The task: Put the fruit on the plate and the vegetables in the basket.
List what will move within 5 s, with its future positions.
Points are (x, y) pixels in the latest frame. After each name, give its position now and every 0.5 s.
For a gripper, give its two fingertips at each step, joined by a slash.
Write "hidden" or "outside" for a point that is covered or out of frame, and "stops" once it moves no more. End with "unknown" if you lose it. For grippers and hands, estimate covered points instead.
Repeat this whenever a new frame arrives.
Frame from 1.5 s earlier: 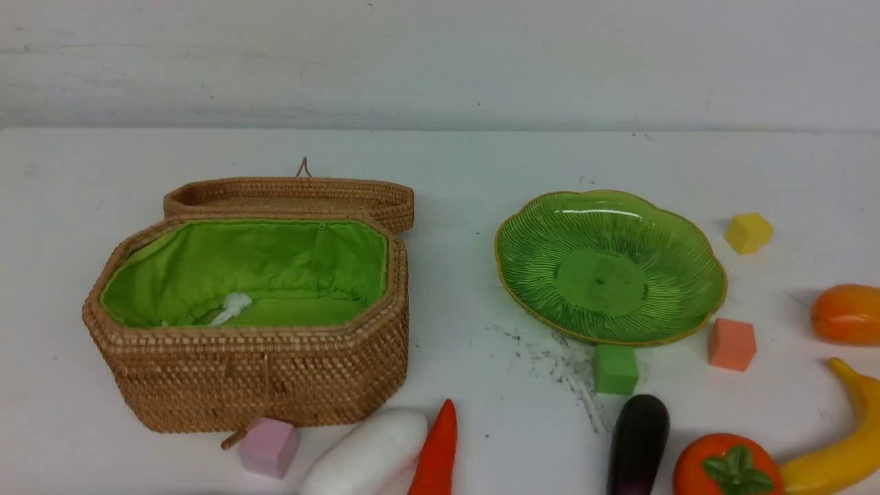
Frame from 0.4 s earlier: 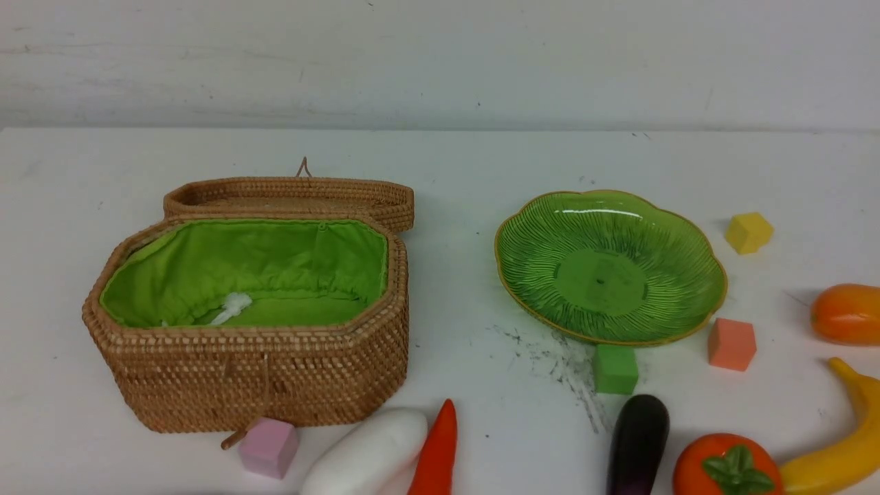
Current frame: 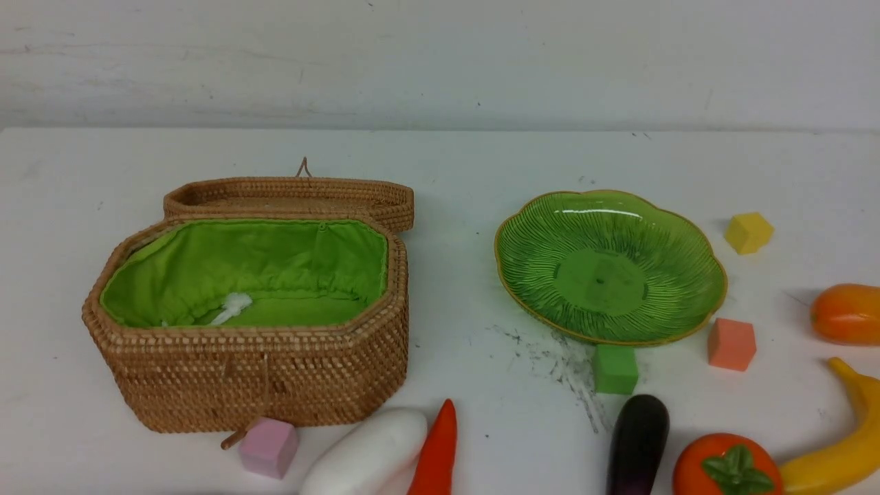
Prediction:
dark purple mangosteen: hidden hidden hidden hidden hidden hidden hidden hidden hidden (294, 233) (525, 188)
robot's left gripper: outside outside outside outside outside outside outside outside (133, 473)/(213, 484) (255, 168)/(329, 172) (515, 182)/(571, 200)

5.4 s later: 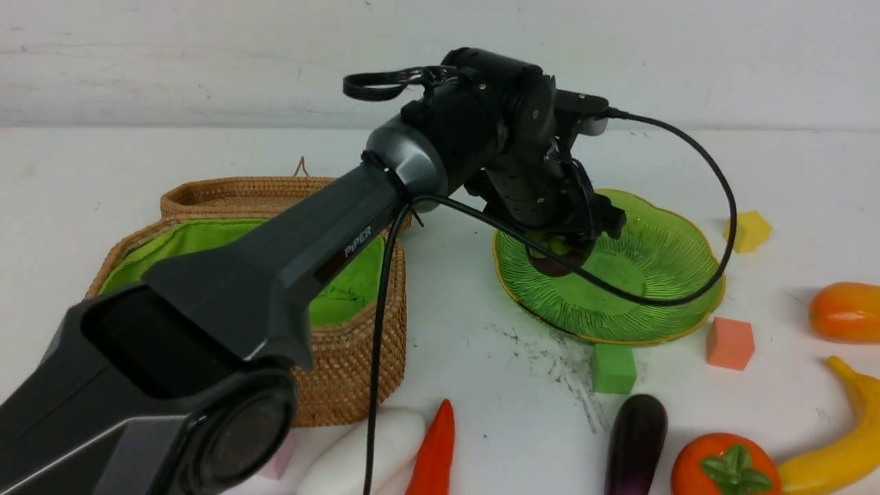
dark purple mangosteen: (557, 249) (564, 263) (552, 275) (547, 269) stops
red-orange carrot: (435, 459) (435, 459) (435, 459) (435, 459) (435, 459) (435, 459) (435, 459) (444, 460) (461, 461) (394, 391) (273, 274)
robot's left gripper: (541, 231)/(593, 248) (546, 245)/(603, 261) (520, 199)/(583, 219) (386, 82)/(470, 108) (327, 401)/(397, 437) (384, 479)/outside outside outside outside (429, 427)/(471, 454) (202, 202)/(216, 248)

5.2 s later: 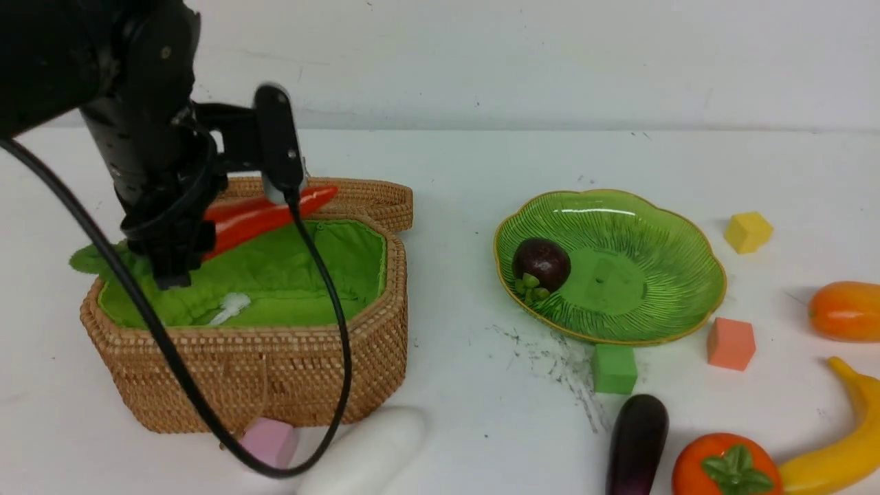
red-orange carrot: (224, 227) (234, 224) (286, 319) (286, 319) (286, 319) hidden hidden (286, 319) hidden (289, 318) (289, 318)
white radish: (362, 459) (362, 459) (362, 459) (362, 459) (362, 459) (362, 459) (362, 462) (347, 443) (267, 334) (228, 210) (256, 269)
robot's left gripper: (189, 216)/(191, 261) (200, 215)/(204, 259) (184, 178)/(205, 254) (265, 267)/(301, 320) (301, 369)/(351, 408) (297, 427)/(364, 464) (330, 462)/outside (332, 452)/(380, 489) (239, 302)/(276, 363) (213, 183)/(243, 239) (238, 238)/(265, 293)

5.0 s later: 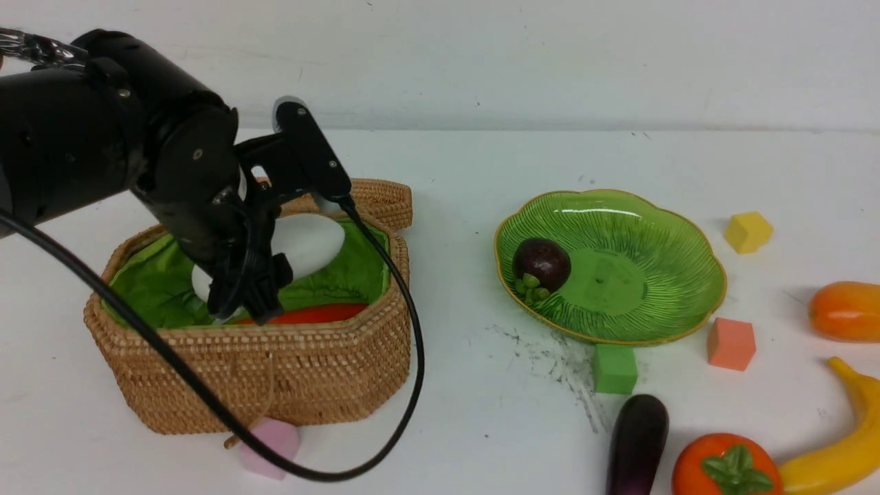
robot's left gripper: (239, 237)/(266, 290) (189, 216)/(231, 281) (43, 317)/(43, 317) outside (41, 394)/(41, 394) outside outside stops

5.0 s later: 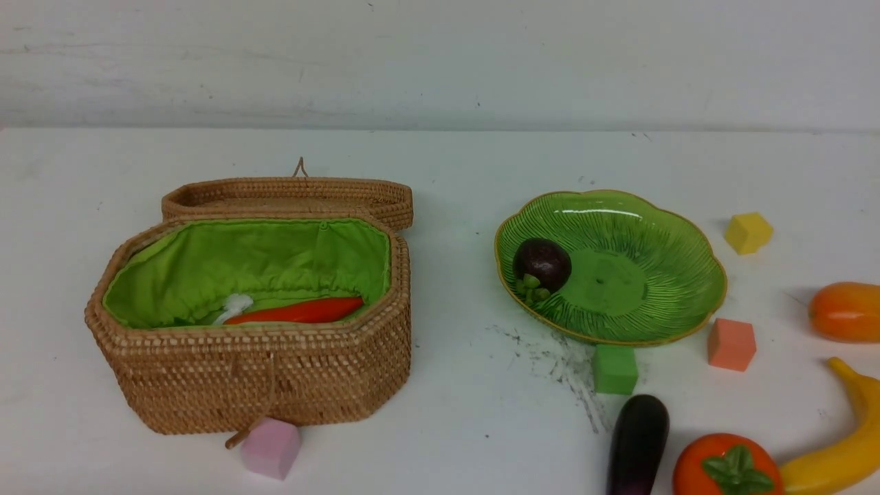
orange mango: (853, 313) (853, 313) (853, 313) (853, 313) (853, 313) (853, 313) (853, 313) (853, 313) (860, 307) (824, 251) (643, 208)
robot's right gripper: outside outside outside outside outside outside outside (874, 234)/outside (845, 303)/outside (821, 190)/(865, 231) (598, 218)/(643, 222)

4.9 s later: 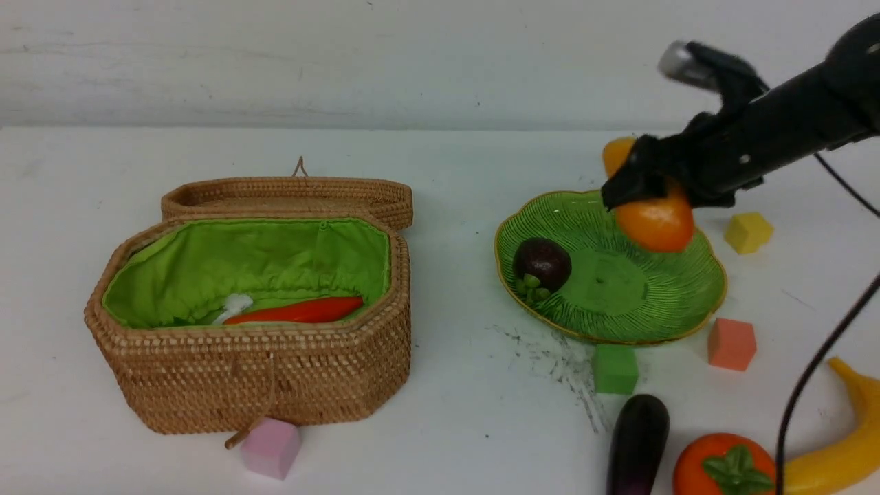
orange mango: (648, 198) (622, 246) (618, 257) (619, 258) (621, 258) (628, 256) (634, 254) (621, 256) (605, 260) stops
yellow banana: (847, 443) (847, 443) (847, 443) (847, 443) (834, 418) (770, 294) (705, 169) (665, 233) (642, 257) stops
robot's right gripper: (607, 197)/(651, 203) (595, 236)/(648, 249) (744, 192)/(803, 219) (852, 396)/outside (816, 451)/(864, 478) (860, 194)/outside (689, 182)/(716, 178) (659, 238)/(687, 240) (701, 139)/(765, 146) (764, 167)/(834, 177) (756, 494)/outside

